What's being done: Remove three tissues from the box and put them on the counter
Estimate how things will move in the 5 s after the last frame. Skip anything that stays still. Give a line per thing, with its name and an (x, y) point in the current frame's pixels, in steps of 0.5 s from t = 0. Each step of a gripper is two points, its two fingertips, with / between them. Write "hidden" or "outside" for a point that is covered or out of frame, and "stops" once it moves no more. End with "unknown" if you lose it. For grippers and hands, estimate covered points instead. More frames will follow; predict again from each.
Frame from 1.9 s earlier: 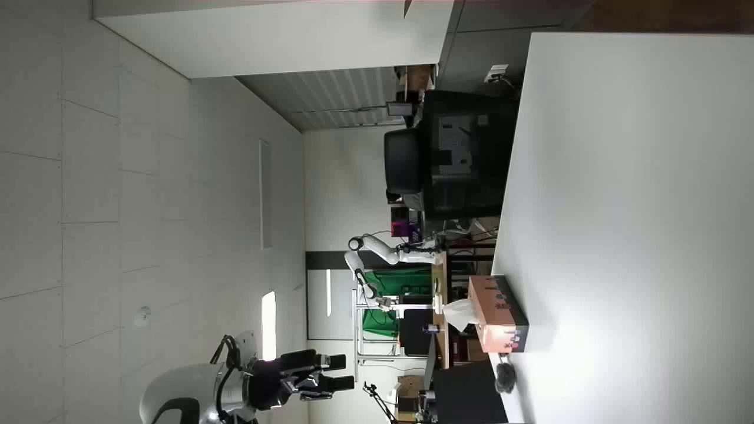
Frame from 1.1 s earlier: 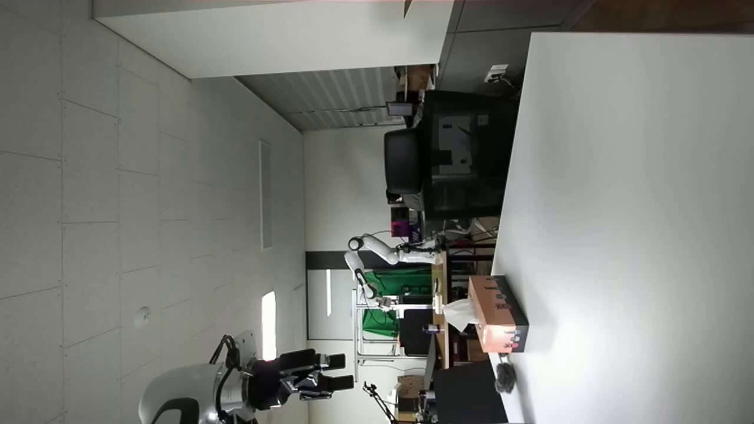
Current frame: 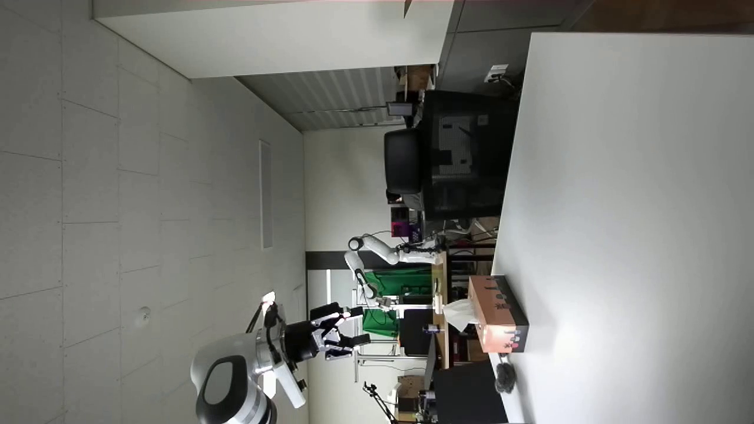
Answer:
black two-finger gripper: (363, 311)/(370, 338) (369, 303)/(376, 331) (368, 304)/(376, 331) (372, 294)/(379, 322) (382, 279)/(389, 308) (392, 275)/(398, 304) (393, 281)/(398, 309) (393, 283)/(397, 311) (393, 283)/(398, 311) (403, 294)/(407, 320) (427, 307)/(431, 334)

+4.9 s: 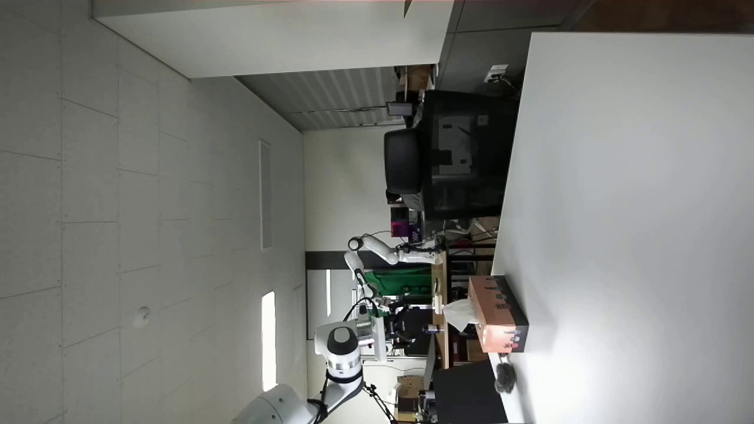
white tissue: (462, 313) (462, 313) (462, 313) (462, 313) (461, 313) (457, 313) (445, 304) (440, 286) (456, 274) (480, 257) (501, 247)
black two-finger gripper: (425, 306)/(429, 332) (441, 315)/(445, 343) (446, 311)/(454, 339) (452, 307)/(461, 333) (457, 312)/(460, 324) (448, 313)/(449, 316) (422, 297)/(423, 300) (411, 273)/(412, 276) (435, 255)/(436, 257) (458, 243)/(458, 245) (472, 239)/(472, 241)

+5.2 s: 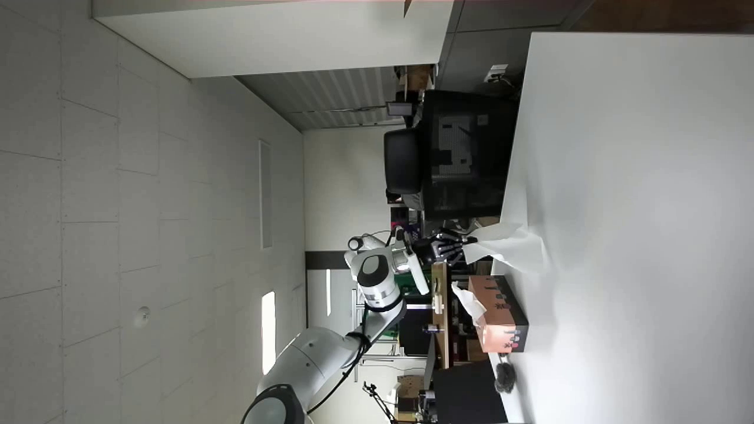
white tissue: (509, 245) (509, 245) (513, 242) (525, 233) (533, 233) stops
black two-finger gripper: (477, 239)/(477, 241) (477, 239)/(477, 241) (483, 233)/(483, 235) (521, 225)/(521, 228) (540, 225)/(540, 228) (515, 227)/(516, 239) (478, 229)/(480, 254) (467, 240)/(469, 268) (466, 254)/(469, 282) (465, 269)/(468, 296) (449, 272)/(451, 299)

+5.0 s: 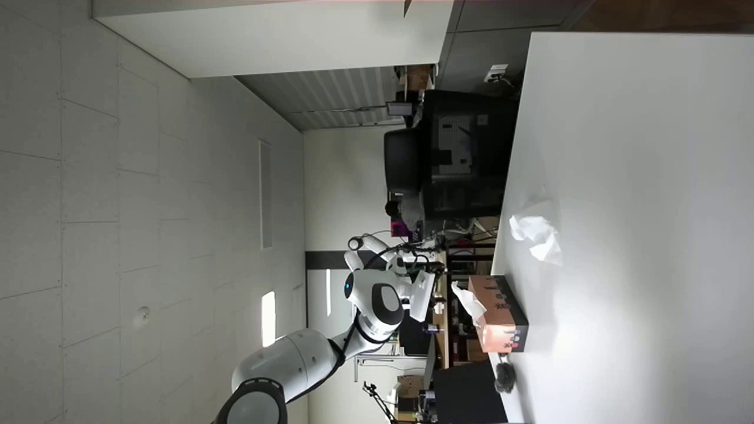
white tissue: (470, 303) (470, 303) (470, 303) (470, 303) (470, 303) (470, 303) (472, 305) (472, 306) (469, 305) (463, 296) (464, 276)
black two-finger gripper: (449, 272)/(451, 299) (461, 274)/(459, 298) (463, 275)/(461, 299) (464, 275)/(462, 300) (465, 276)/(463, 300) (470, 281)/(468, 303) (468, 289)/(467, 299) (465, 294)/(465, 296) (459, 291)/(459, 293) (450, 280)/(450, 282) (446, 257)/(446, 259)

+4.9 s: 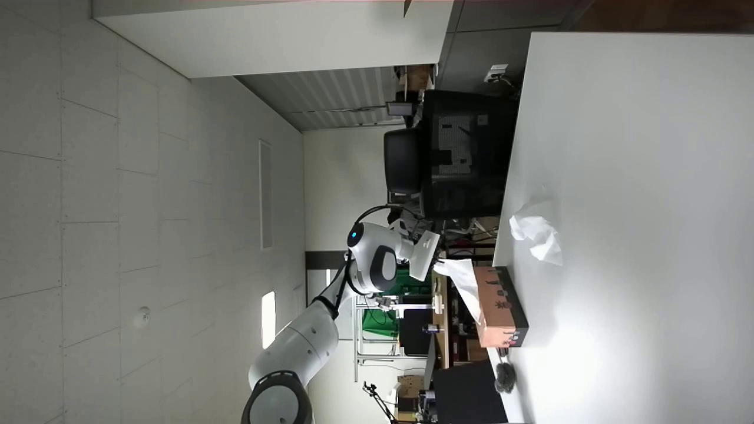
white tissue: (461, 280) (488, 249) (514, 233) (519, 225) (505, 218) (508, 218) stops
black two-finger gripper: (443, 260)/(443, 263) (464, 236)/(464, 238) (497, 223)/(497, 225) (509, 211)/(509, 216) (477, 213)/(480, 237) (455, 224)/(454, 249) (461, 241)/(459, 265) (467, 258)/(463, 280) (472, 273)/(467, 288) (471, 280)/(469, 284) (466, 280)/(465, 282)

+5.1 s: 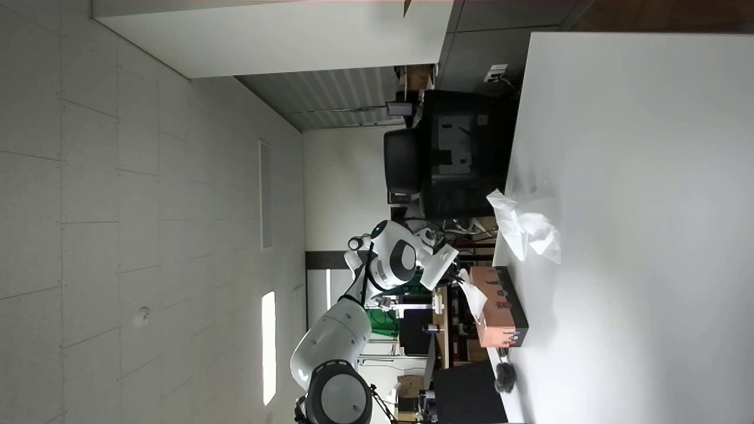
white tissue: (512, 221) (513, 221) (518, 213) (525, 202) (531, 193) stops
white tissue: (474, 296) (467, 268) (457, 253) (447, 247) (437, 240) (437, 225) (475, 198) (515, 202) (533, 205) (537, 204) (541, 203)
orange tissue box: (498, 307) (498, 286) (498, 266) (500, 249) (501, 234) stops
black two-finger gripper: (464, 279)/(463, 281) (453, 250)/(452, 252) (438, 239)/(436, 242) (419, 241)/(418, 243) (402, 240)/(401, 242) (406, 221)/(406, 223) (440, 204)/(440, 206) (481, 213)/(481, 216) (521, 234)/(521, 238) (492, 230)/(491, 244) (464, 226)/(462, 251)

